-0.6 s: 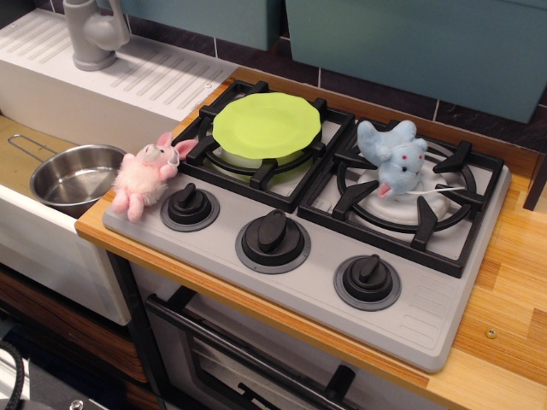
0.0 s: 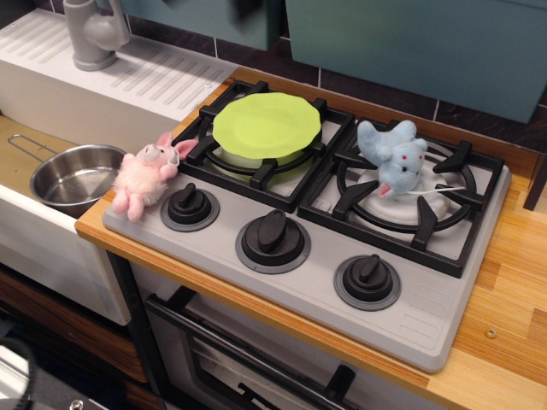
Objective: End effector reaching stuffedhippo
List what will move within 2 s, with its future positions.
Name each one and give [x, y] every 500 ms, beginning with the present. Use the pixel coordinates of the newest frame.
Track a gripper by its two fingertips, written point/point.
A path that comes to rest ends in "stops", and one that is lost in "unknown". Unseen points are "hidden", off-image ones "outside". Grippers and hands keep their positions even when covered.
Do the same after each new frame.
black robot gripper: [164, 2]/[243, 24] [324, 86]/[408, 107] [386, 93]/[469, 117] [375, 76]/[447, 105] [373, 87]/[443, 111]

